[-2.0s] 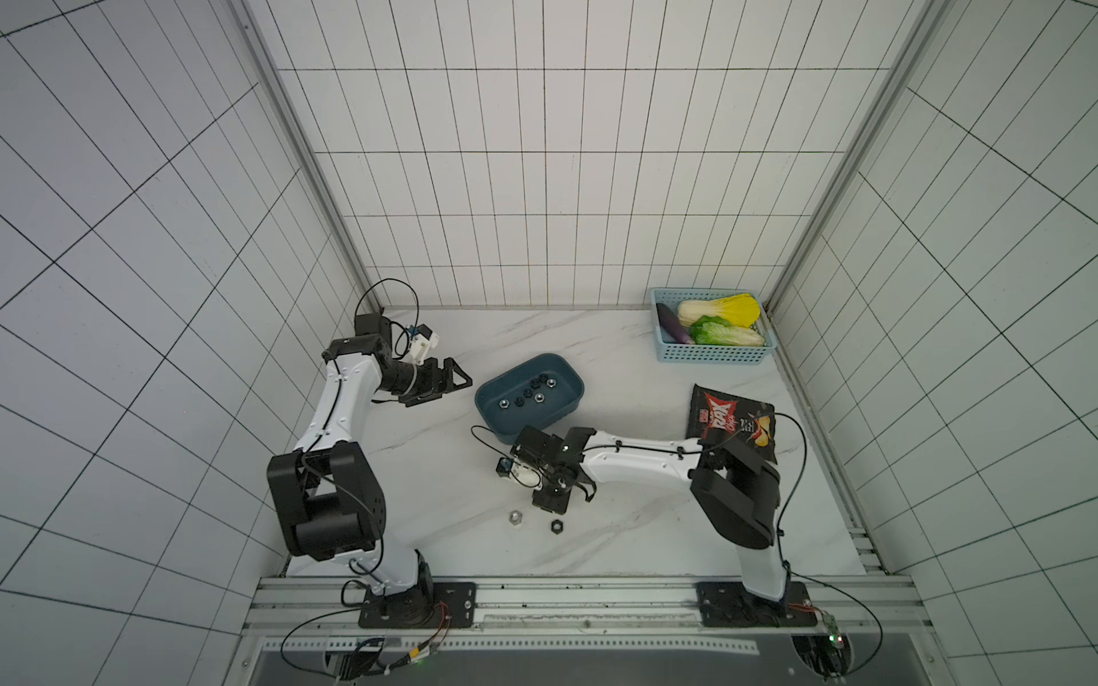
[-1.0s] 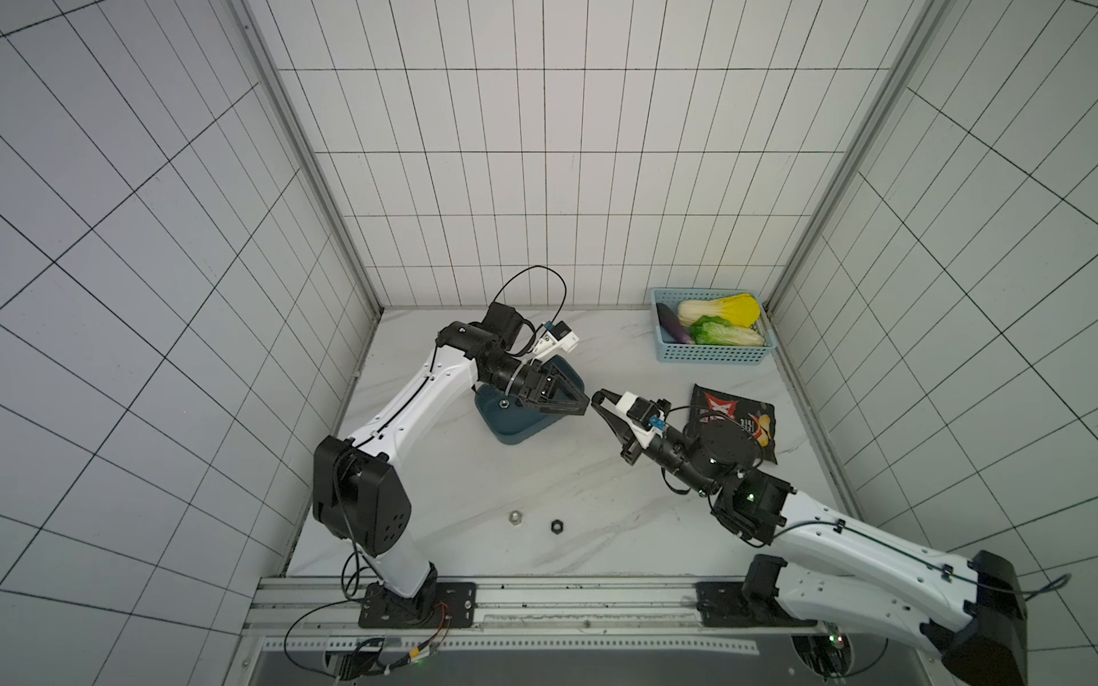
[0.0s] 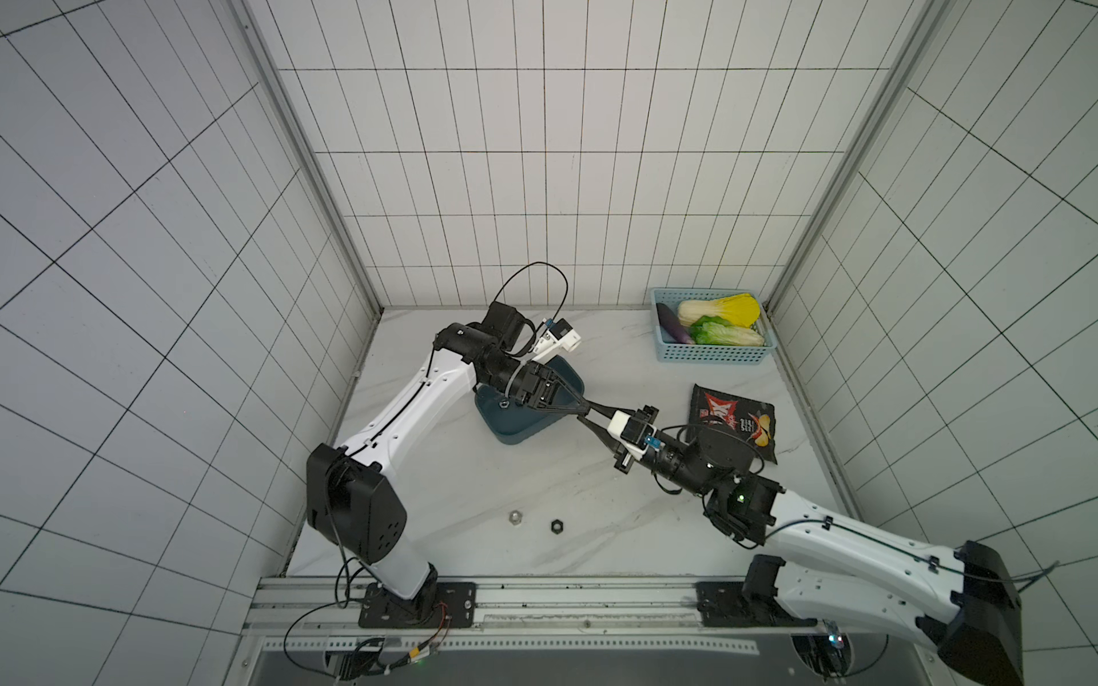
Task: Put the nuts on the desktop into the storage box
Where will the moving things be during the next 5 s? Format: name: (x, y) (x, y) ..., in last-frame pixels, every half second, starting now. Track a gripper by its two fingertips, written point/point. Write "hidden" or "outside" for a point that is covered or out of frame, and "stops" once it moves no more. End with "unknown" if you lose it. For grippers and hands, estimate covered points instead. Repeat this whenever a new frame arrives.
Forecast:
black hex nut: (582, 408) (582, 408) (580, 407) (575, 396) hidden hidden hidden hidden (563, 386) stops
robot's left gripper: (589, 409)/(588, 408) (589, 410)/(587, 409) (587, 412)/(587, 412) (571, 389)/(575, 391) (552, 373)/(558, 376) (557, 375)/(564, 378) (563, 383)/(569, 386) (559, 383)/(572, 388) (551, 352)/(569, 359) (474, 368)/(495, 367) (461, 373)/(482, 371)
robot's right gripper: (581, 414)/(587, 403) (581, 413)/(587, 402) (574, 420)/(588, 398) (586, 430)/(608, 398) (593, 436)/(617, 407) (590, 444)/(619, 409) (589, 446)/(621, 407) (591, 449)/(623, 411) (585, 470)/(606, 429) (554, 522)/(559, 486) (553, 536)/(557, 509)

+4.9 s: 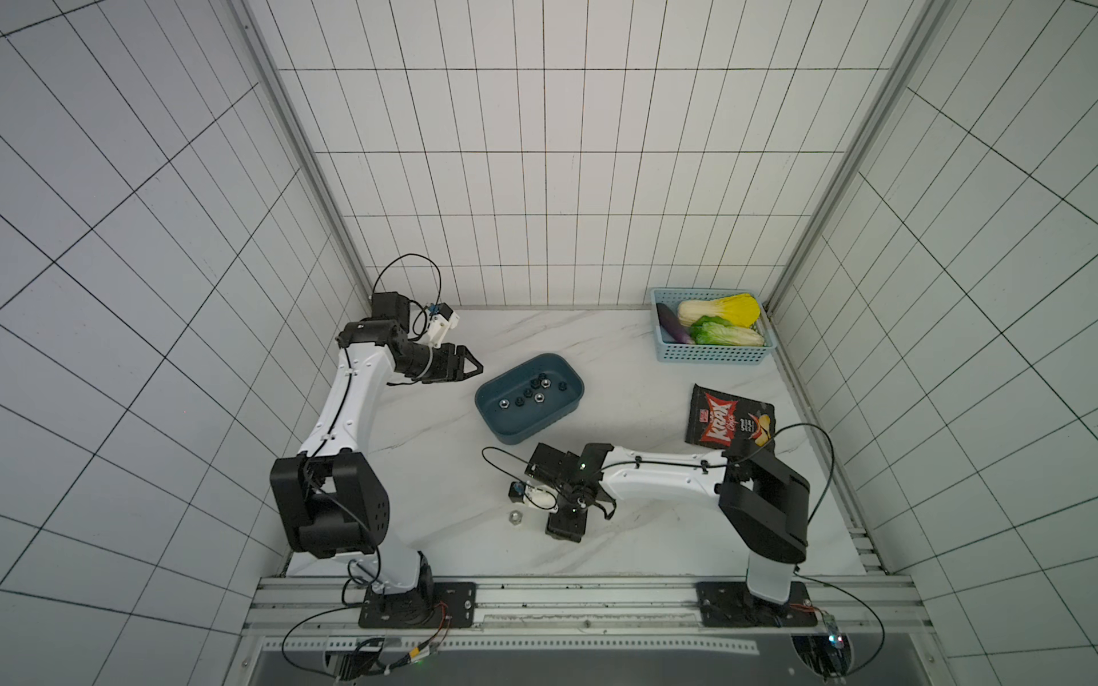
robot's left gripper: (460, 372)/(481, 370) (461, 373)/(482, 370) (461, 373)/(483, 370) (461, 373)/(483, 370) (464, 373)/(485, 370) (501, 383)/(519, 381) (559, 391)/(569, 389) (585, 403)/(587, 400) (587, 402)/(587, 401) (585, 400)/(586, 401) (554, 385)/(562, 388)
robot's right gripper: (554, 538)/(558, 508) (558, 534)/(561, 513) (557, 535)/(560, 512) (555, 533)/(558, 511) (552, 521)/(555, 511) (569, 449)/(575, 440) (583, 406)/(592, 397) (578, 403)/(586, 392) (578, 405)/(586, 394) (572, 416)/(593, 387) (579, 447)/(608, 401)

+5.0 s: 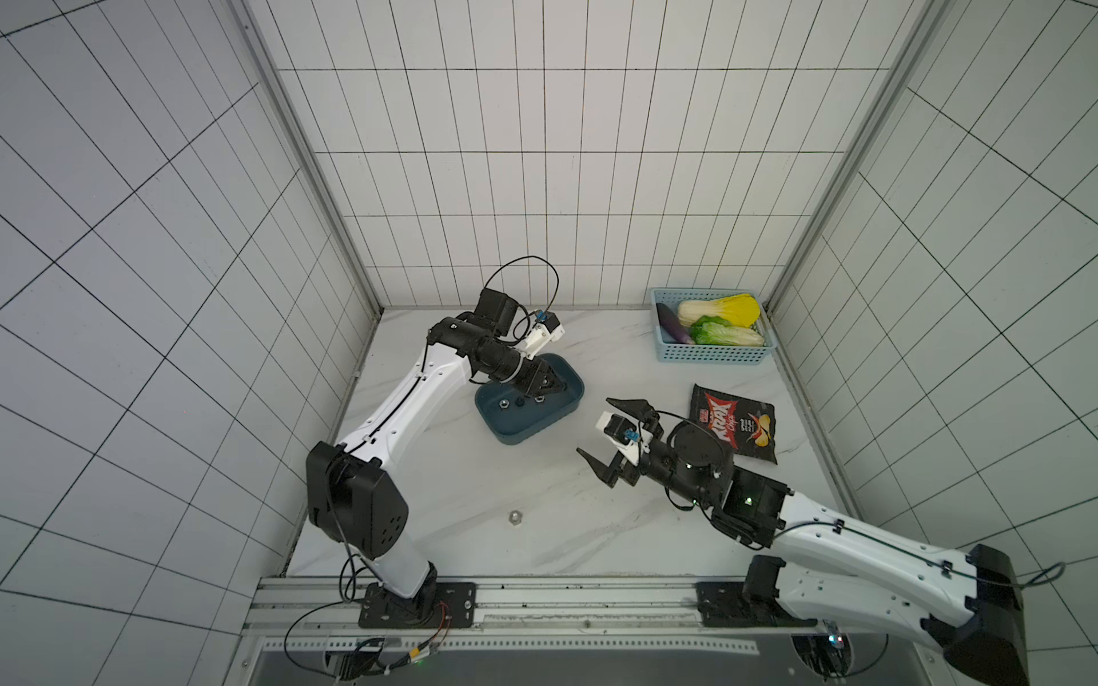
robot's left gripper: (554, 385)/(562, 388) (513, 383)/(522, 387) (507, 387)/(516, 391) (506, 387)/(518, 392) (504, 377)/(522, 383) (453, 362)/(477, 364) (414, 384)/(440, 381) (417, 384)/(442, 380) (417, 384)/(443, 380) (443, 385)/(466, 382) (540, 376)/(555, 375)
robot's right gripper: (579, 447)/(608, 401) (575, 457)/(601, 413) (575, 454)/(601, 411) (575, 453)/(602, 410) (571, 468)/(593, 422) (515, 501)/(521, 463) (504, 527)/(511, 496) (511, 533)/(517, 509) (513, 525)/(516, 513) (534, 499)/(538, 488) (585, 427)/(593, 418)

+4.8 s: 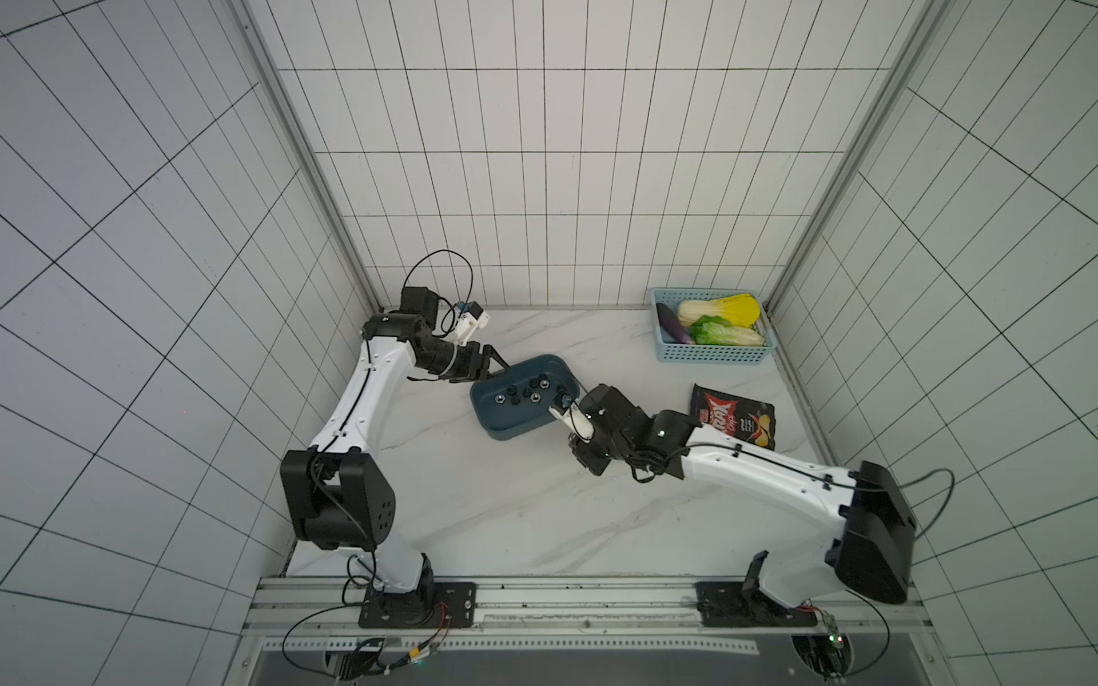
silver hex nut: hidden (599, 413) (600, 413) (600, 412) (580, 388) hidden hidden hidden (552, 377) stops
robot's left gripper: (490, 374)/(510, 372) (596, 401)/(602, 400) (607, 411)/(608, 409) (606, 412)/(607, 411) (579, 386)/(583, 387) (555, 374)/(563, 377) (554, 376)/(562, 380) (552, 375)/(562, 381) (549, 370)/(565, 378) (491, 346)/(516, 350) (421, 394)/(458, 389)
robot's right gripper: (569, 445)/(576, 436) (596, 419)/(604, 408) (597, 416)/(605, 405) (596, 417)/(607, 401) (592, 434)/(624, 392) (600, 435)/(636, 401) (603, 434)/(640, 404) (606, 431)/(645, 401) (620, 421)/(664, 398) (701, 373)/(749, 378) (762, 403)/(806, 422)

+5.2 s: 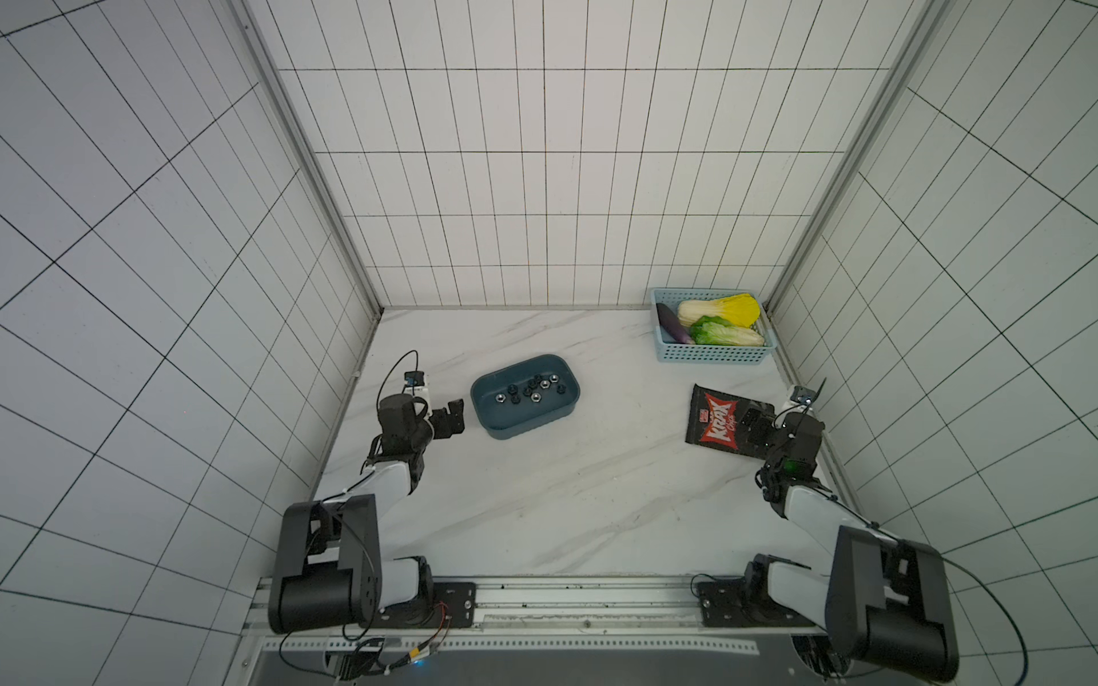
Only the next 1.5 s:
robot's right gripper: (753, 401)/(797, 418) (716, 399)/(757, 405) stops

